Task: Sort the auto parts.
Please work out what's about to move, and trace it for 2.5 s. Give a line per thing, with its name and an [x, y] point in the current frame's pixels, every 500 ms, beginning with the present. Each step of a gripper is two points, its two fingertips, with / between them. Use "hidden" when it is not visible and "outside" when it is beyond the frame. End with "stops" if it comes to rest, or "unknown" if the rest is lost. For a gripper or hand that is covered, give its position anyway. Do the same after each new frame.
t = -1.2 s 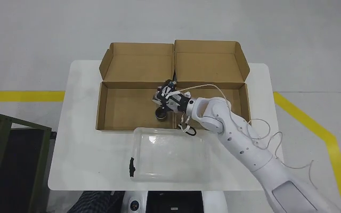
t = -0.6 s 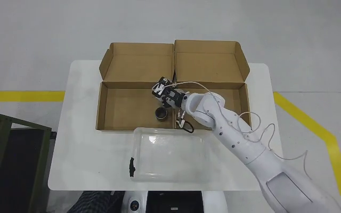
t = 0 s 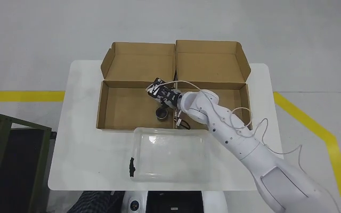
robot's right gripper: [157, 98]/[161, 91] [153, 101]/[160, 89] [148, 101]/[157, 85] [165, 116]/[185, 89] [190, 126]/[218, 100] [213, 134]/[243, 112]

